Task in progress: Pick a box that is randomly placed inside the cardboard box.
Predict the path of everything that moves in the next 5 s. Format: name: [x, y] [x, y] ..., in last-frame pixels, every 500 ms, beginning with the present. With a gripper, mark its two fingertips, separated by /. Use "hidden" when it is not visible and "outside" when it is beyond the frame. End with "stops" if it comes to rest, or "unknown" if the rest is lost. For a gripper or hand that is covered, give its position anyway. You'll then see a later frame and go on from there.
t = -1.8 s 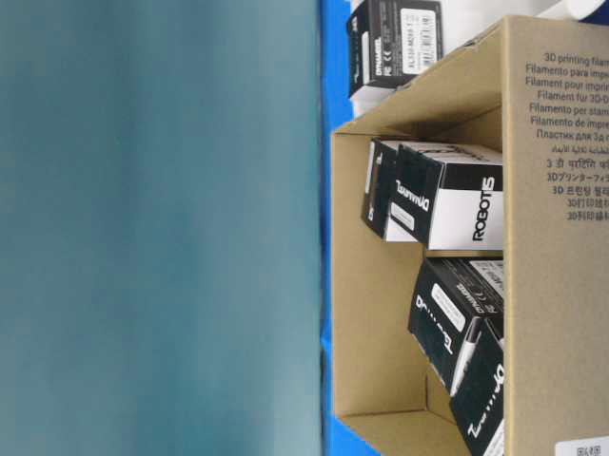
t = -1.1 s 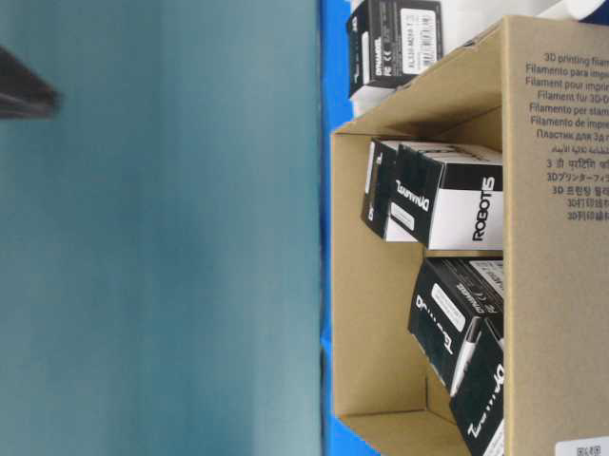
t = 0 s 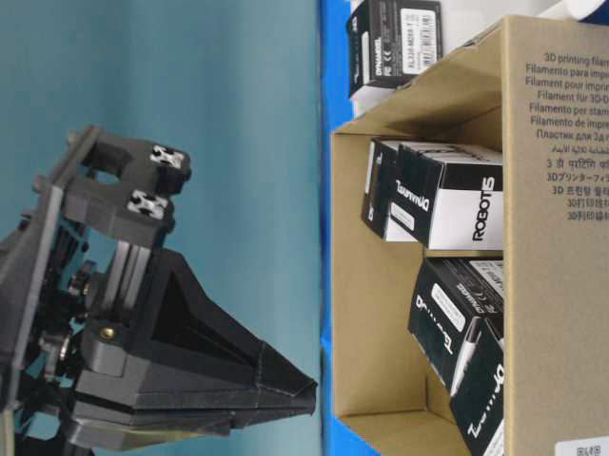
black and white Dynamixel box: [499, 395] [499, 395] [499, 395] [498, 398] [498, 401] [497, 405] [398, 400] [180, 351] [36, 230] [13, 111] [147, 15]
black and white Dynamixel box: [470, 321] [470, 321] [470, 321] [470, 321] [470, 321] [470, 321] [463, 311] [459, 305] stops
black robot gripper: [315, 390]/[313, 407] [384, 362]/[348, 421] [468, 345]/[399, 438] [508, 345]/[433, 442] [520, 348]/[445, 441] [533, 350]/[457, 439] [395, 357]/[336, 435] [149, 314]/[113, 381] outside outside outside

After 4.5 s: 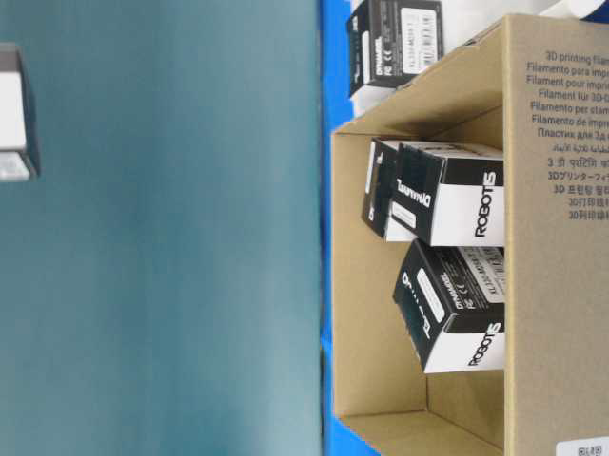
black and white Dynamixel box: [11, 112] [145, 16] [293, 11] [401, 18] [427, 30] [427, 39] [440, 24] stops
black robot gripper: outside outside outside [419, 0]/[379, 11] [422, 1]/[375, 20] [427, 10]/[372, 33] [395, 20]/[346, 43] [185, 68]/[175, 78] outside outside outside

